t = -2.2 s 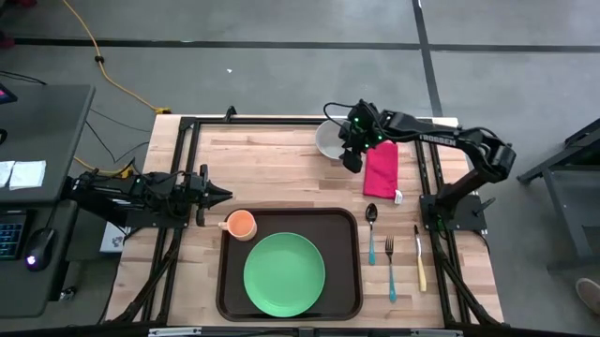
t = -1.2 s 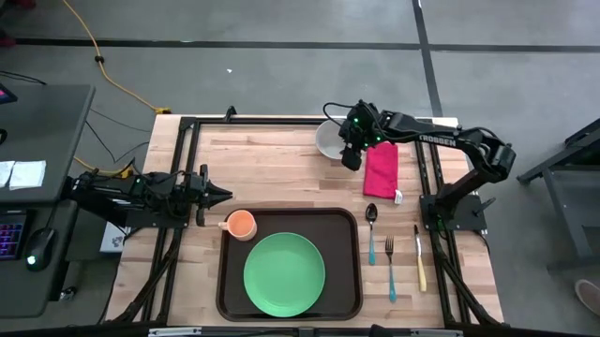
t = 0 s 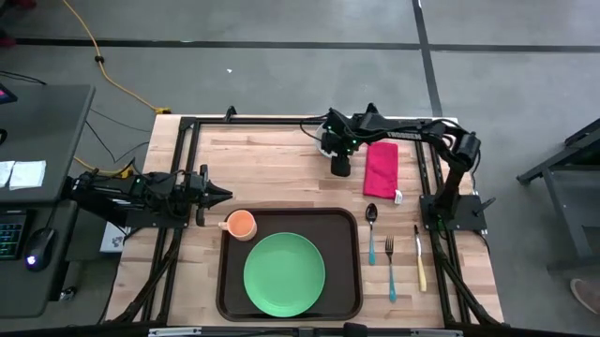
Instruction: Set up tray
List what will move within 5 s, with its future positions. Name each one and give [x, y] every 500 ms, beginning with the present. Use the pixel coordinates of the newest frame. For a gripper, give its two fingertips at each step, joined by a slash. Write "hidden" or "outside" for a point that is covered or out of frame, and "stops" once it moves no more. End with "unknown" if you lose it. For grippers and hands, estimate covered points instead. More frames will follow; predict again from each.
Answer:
white bowl: [334, 139] [334, 139] [334, 139] [334, 139] [334, 139] [334, 139] [328, 136] [323, 137] [320, 140] [316, 151] [311, 167]
robot's right gripper: [332, 162]/[333, 152] [332, 163]/[334, 154] [332, 165]/[333, 156] [334, 160]/[334, 154] [333, 157]/[333, 156] [333, 156]/[333, 156] [326, 154]/[326, 154] [318, 159]/[318, 159] [317, 163]/[317, 163] [314, 174]/[314, 174] [312, 193]/[312, 193]

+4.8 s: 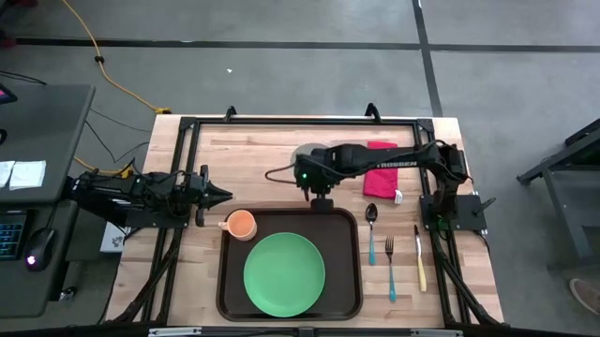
white bowl: [312, 163] [310, 171] [309, 171] [307, 175] [303, 185] [301, 191] [299, 197] [297, 202] [291, 205] [284, 209] [279, 214]
robot's right gripper: [312, 186]/[312, 186] [311, 196]/[311, 196] [310, 196]/[310, 196] [309, 201]/[309, 201] [304, 211]/[304, 211] [301, 217]/[301, 217] [299, 221]/[299, 221] [297, 229]/[297, 229] [287, 236]/[287, 236] [282, 238]/[282, 238] [282, 243]/[282, 243]

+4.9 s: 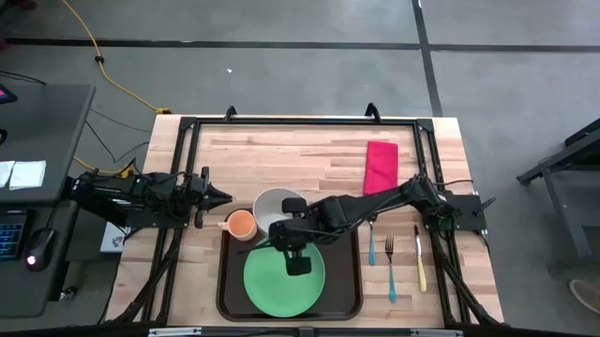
white bowl: [279, 212] [280, 222] [280, 233] [280, 243] [282, 244] [284, 247] [285, 253] [285, 258] [285, 262] stops
robot's right gripper: [282, 241]/[282, 241] [285, 254]/[285, 254] [283, 270]/[283, 270] [283, 272]/[283, 272] [283, 273]/[283, 273] [284, 274]/[284, 274] [285, 281]/[285, 281] [283, 284]/[283, 284] [283, 287]/[283, 287] stops

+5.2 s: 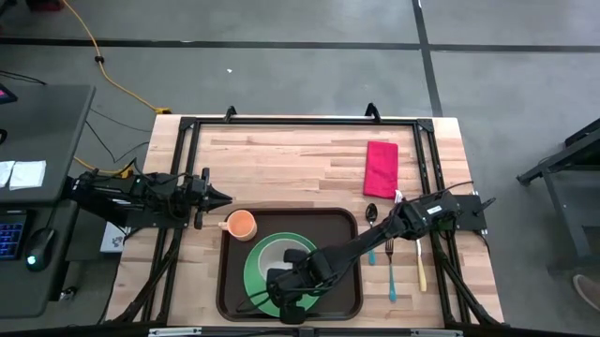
robot's right gripper: [283, 292]/[283, 292] [281, 296]/[281, 296] [282, 299]/[282, 298] [283, 300]/[283, 297] [282, 302]/[283, 295] [281, 299]/[281, 293] [281, 300]/[281, 294] [288, 288]/[288, 281] [310, 249]/[311, 242] [313, 220]/[315, 214] [311, 195]/[315, 190]

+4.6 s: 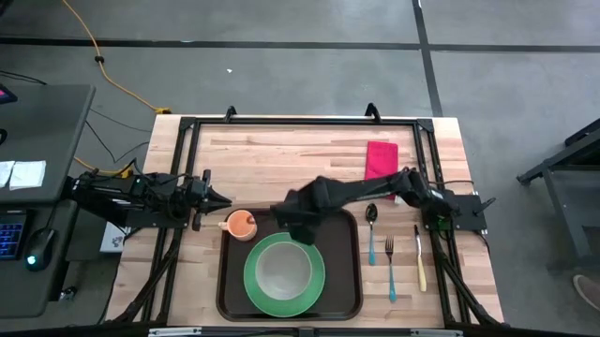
robot's right gripper: [312, 214]/[315, 209] [311, 192]/[315, 187] [313, 178]/[317, 174] [320, 160]/[325, 155] [344, 164]/[348, 159] [365, 171]/[370, 169] [364, 173]/[368, 171] [363, 173]/[368, 171] [363, 174]/[368, 173] [362, 170]/[366, 169] [361, 164]/[366, 164]

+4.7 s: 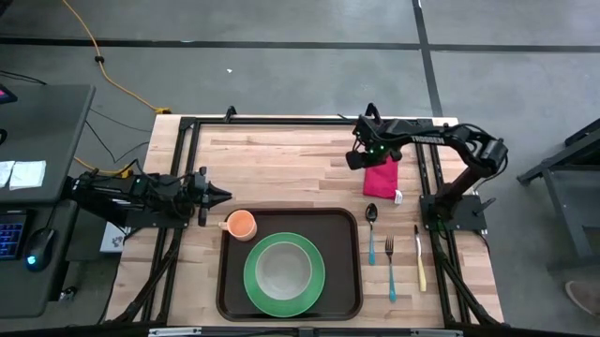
pink cloth napkin: [381, 169] [381, 169] [381, 169] [381, 169] [381, 169] [381, 170] [381, 170] [381, 171] [375, 171] [365, 169] [357, 171]
robot's right gripper: [362, 167]/[367, 166] [361, 167]/[366, 167] [359, 163]/[364, 161] [362, 159]/[367, 157] [366, 165]/[371, 164] [365, 168]/[370, 167] [368, 168]/[368, 167] [368, 168]/[368, 168] [364, 167]/[364, 167] [359, 161]/[359, 161] [351, 162]/[351, 162]

